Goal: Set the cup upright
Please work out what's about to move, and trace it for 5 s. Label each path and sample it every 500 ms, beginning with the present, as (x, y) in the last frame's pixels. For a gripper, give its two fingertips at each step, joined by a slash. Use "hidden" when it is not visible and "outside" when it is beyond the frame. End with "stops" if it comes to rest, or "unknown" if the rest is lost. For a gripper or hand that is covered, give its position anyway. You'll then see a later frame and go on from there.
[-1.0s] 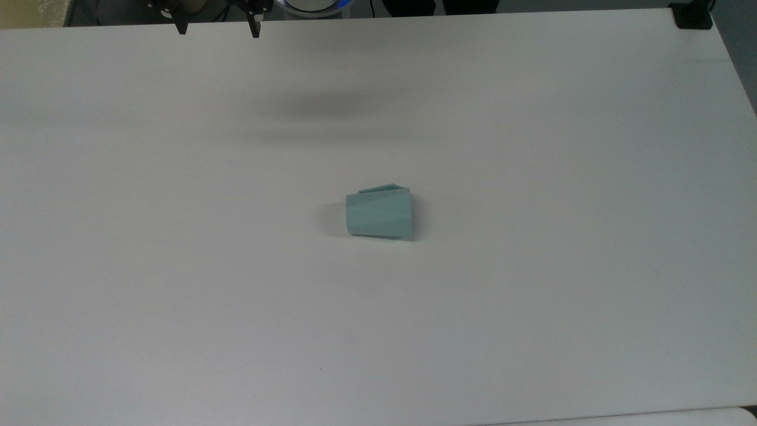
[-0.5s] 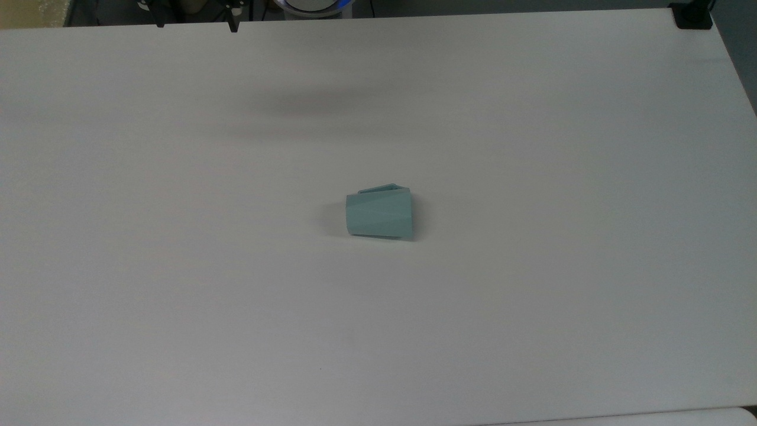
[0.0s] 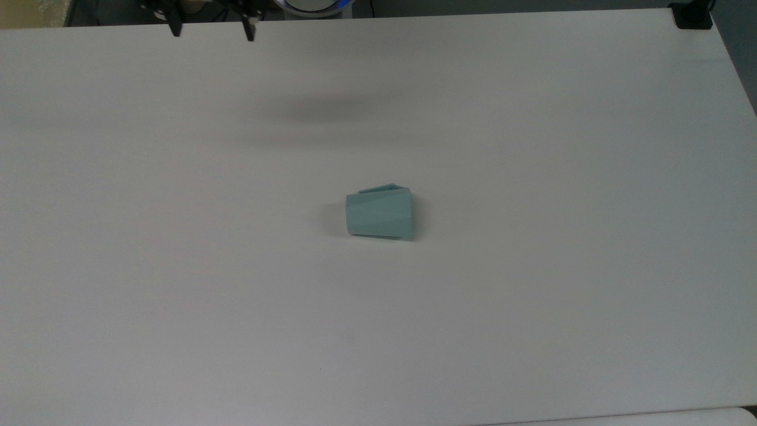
black two-finger gripper: (176, 35)/(251, 40) (265, 83)/(339, 96) (338, 113)/(403, 134) (382, 131)/(431, 159) (397, 148)/(430, 179) (404, 163)/(428, 192) (403, 174)/(425, 200) (392, 184)/(414, 208) (379, 192)/(398, 213) (374, 203)/(383, 211) (374, 205)/(380, 210)

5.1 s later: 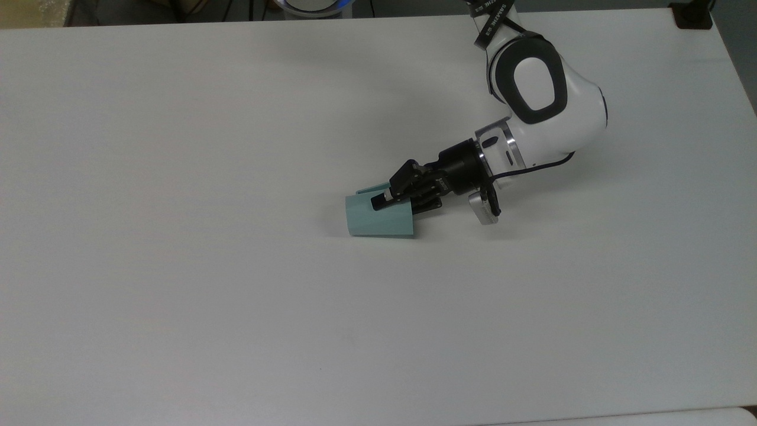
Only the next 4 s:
teal faceted cup: (380, 213) (391, 199) (377, 171) (339, 130) (306, 137) (299, 152) stops
black two-finger gripper: (374, 205)/(380, 209) (376, 188)/(382, 193) (357, 160)/(363, 165) (311, 127)/(317, 130) (279, 138)/(285, 141) (272, 155)/(281, 157) (261, 149)/(288, 157) (229, 105)/(294, 121) (207, 40)/(279, 51)

